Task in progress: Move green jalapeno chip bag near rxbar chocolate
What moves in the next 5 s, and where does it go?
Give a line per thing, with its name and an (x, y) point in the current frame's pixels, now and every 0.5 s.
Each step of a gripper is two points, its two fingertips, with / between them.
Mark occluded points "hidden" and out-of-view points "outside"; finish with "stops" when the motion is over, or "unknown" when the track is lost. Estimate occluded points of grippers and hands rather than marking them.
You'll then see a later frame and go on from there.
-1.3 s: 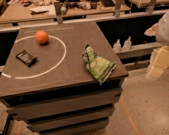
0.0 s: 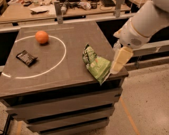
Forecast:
green jalapeno chip bag: (97, 65) (97, 65) (95, 65) (93, 65) (92, 65) (84, 57) (76, 49) (66, 48) (59, 49) (54, 52) (51, 55)
robot gripper: (113, 73)/(114, 35) (97, 74)/(99, 47) (90, 74)/(93, 56) (88, 74)/(90, 62) (87, 73)/(88, 67) (81, 62)/(82, 57) (73, 54)/(74, 49) (63, 53)/(65, 48) (56, 54)/(57, 49) (51, 57)/(53, 52) (48, 60)/(50, 54)

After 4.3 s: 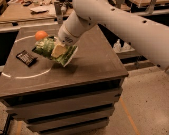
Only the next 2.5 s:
green jalapeno chip bag: (55, 51) (52, 54) (49, 56) (46, 57) stops
robot gripper: (52, 56)/(54, 51) (49, 59)/(51, 53) (46, 61)/(48, 55) (45, 63)/(48, 52) (50, 66)/(56, 42) (70, 64)/(78, 41)

